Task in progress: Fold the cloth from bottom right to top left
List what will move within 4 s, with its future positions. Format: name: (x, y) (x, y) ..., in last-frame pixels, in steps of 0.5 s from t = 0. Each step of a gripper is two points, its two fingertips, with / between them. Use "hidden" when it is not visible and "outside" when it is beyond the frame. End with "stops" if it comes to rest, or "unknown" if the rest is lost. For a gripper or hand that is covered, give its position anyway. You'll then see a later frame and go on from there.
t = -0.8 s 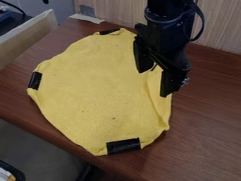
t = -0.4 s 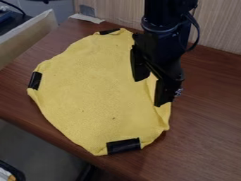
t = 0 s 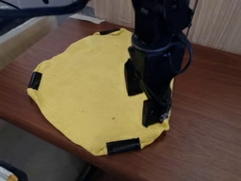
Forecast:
yellow cloth with black tape: (107, 88) (107, 88) (109, 87) (110, 85) (112, 84) (116, 75) (118, 67) stops
black robot gripper: (131, 95)/(146, 126) (117, 120)/(126, 151) (122, 120)/(129, 141) (126, 119)/(132, 131) (131, 119)/(134, 121) (132, 77)/(135, 80) (130, 55)/(134, 57) (126, 59)/(133, 63) (123, 61)/(133, 67)

